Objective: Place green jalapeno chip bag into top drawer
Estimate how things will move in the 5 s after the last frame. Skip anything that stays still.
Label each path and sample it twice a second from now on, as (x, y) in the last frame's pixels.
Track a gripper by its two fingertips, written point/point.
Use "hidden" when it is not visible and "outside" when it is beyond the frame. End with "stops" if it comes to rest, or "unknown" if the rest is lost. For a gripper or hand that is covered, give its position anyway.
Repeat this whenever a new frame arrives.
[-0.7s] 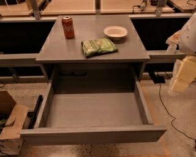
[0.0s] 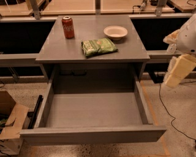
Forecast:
green jalapeno chip bag: (99, 47) (99, 47) (99, 47) (99, 47) (99, 47) (99, 47) (99, 45) (98, 44) (96, 45) (96, 48) (100, 57)
robot gripper: (165, 87)/(164, 40) (155, 79)/(159, 37) (138, 67)/(146, 30) (118, 57)/(129, 26) (105, 55)/(118, 31) (97, 54)/(111, 35) (94, 54)/(107, 37) (94, 53)/(104, 39) (97, 50)/(103, 41) (101, 50)/(104, 45) (107, 58)/(109, 51)

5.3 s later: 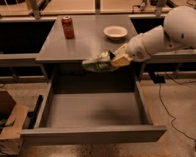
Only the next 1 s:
green jalapeno chip bag: (102, 62) (107, 83) (111, 102)
robot gripper: (111, 63)/(113, 55) (115, 83)/(116, 75) (117, 101)/(118, 94)

